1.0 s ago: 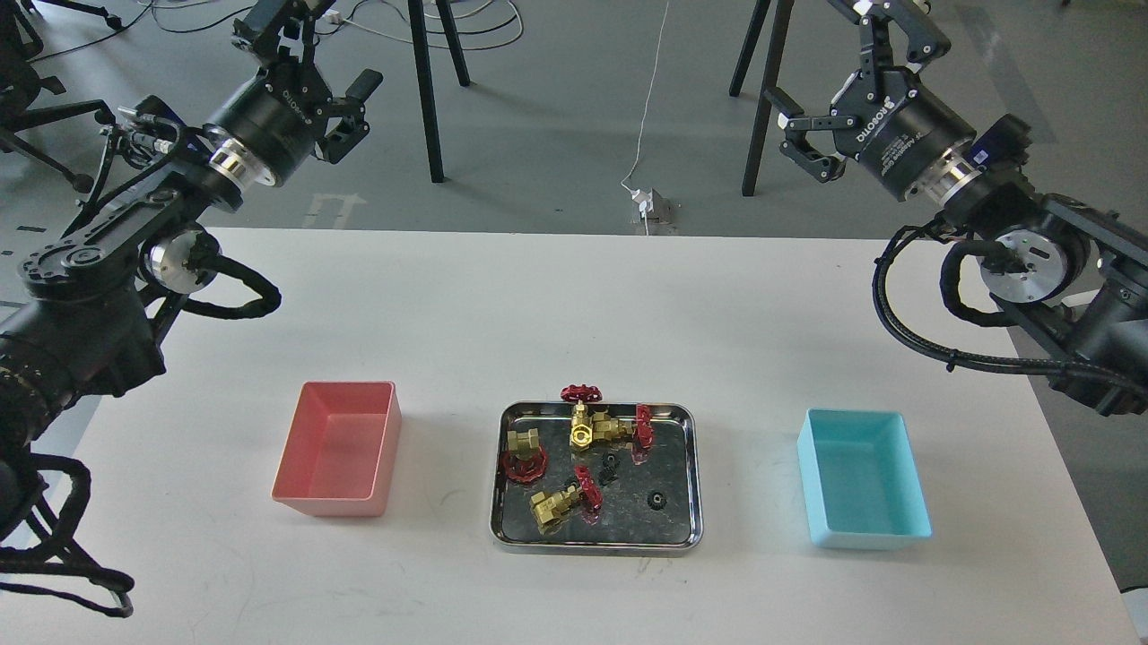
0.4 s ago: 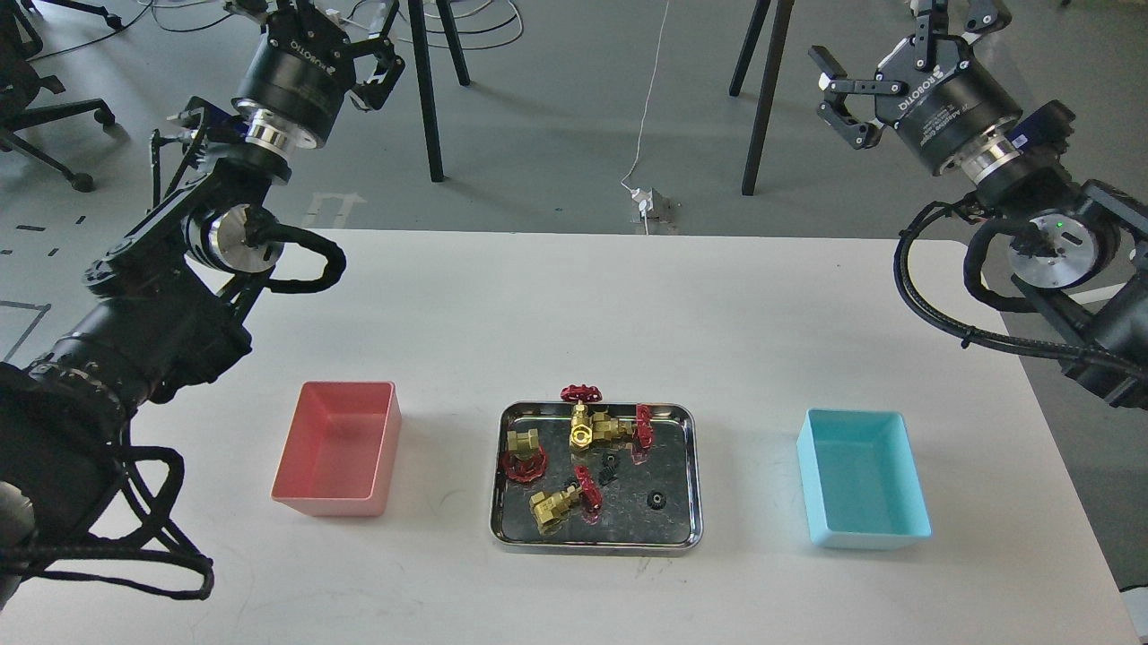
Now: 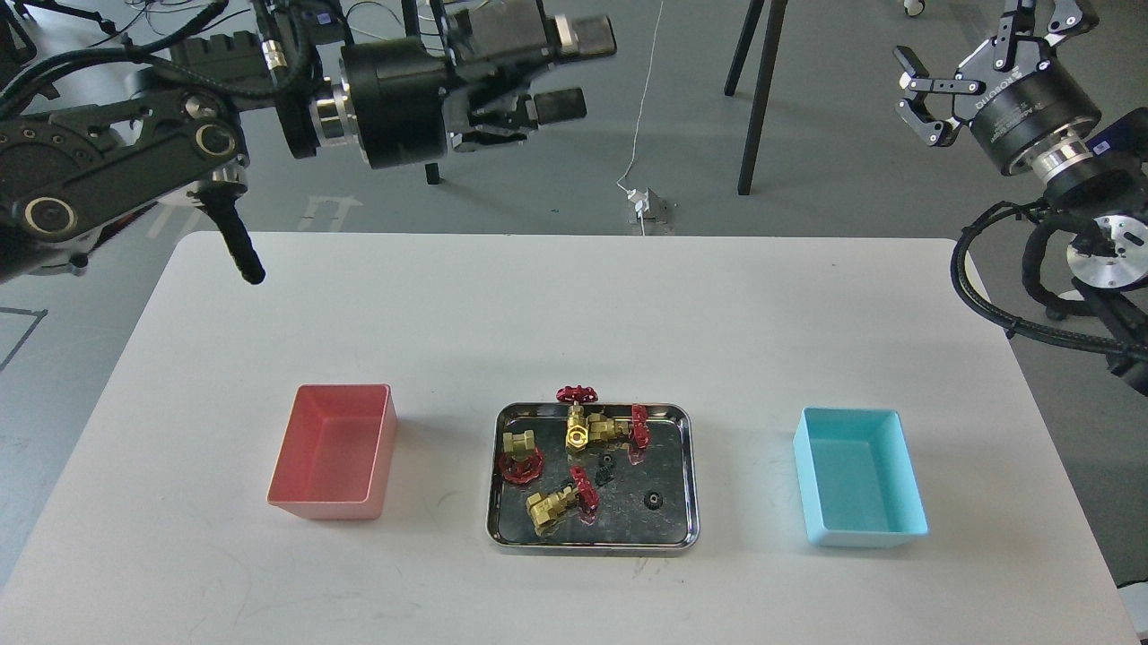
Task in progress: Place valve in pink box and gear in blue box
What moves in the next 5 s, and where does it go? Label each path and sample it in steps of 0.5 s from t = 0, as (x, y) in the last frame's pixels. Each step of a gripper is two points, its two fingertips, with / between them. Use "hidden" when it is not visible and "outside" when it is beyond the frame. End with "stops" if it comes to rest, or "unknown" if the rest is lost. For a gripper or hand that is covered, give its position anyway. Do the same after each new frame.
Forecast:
brass valve with red handwheel: (522, 455) (522, 455) (522, 455) (522, 455) (524, 446) (500, 371) (341, 417) (328, 432) (337, 446) stops
robot's left gripper: (581, 10)/(566, 82) (484, 489)/(462, 430) (498, 485)/(475, 429) (523, 473)/(501, 432) (514, 444)/(511, 439) (490, 346)/(486, 342) (325, 416)/(321, 411) (318, 438)/(312, 432) (344, 463)/(307, 425) (375, 220)/(340, 236) outside/(462, 82)
robot's right gripper: outside/(907, 47) outside outside outside outside outside outside outside outside (620, 172)/(666, 194) (677, 498)/(698, 451)

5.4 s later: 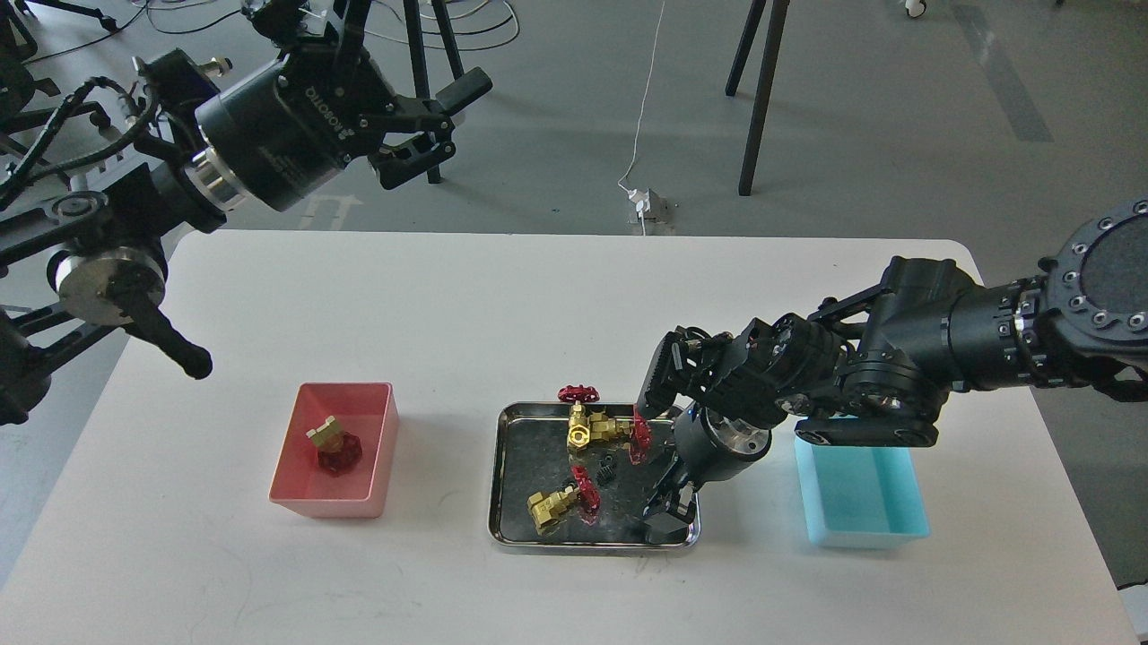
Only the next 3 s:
small black gear: hidden hidden hidden hidden (786, 382) (846, 425) (856, 444)
robot's left gripper: (434, 1)/(484, 111) (455, 38)/(501, 142) (463, 55)/(508, 156) (463, 63)/(508, 163) (481, 69)/(526, 169) (532, 76)/(574, 176) (508, 66)/(549, 162)
robot's right gripper: (640, 516)/(654, 471) (638, 504)/(650, 466) (641, 519)/(653, 487) (644, 515)/(650, 499) (679, 431)/(686, 419) (880, 452)/(903, 426) (830, 379)/(881, 353)

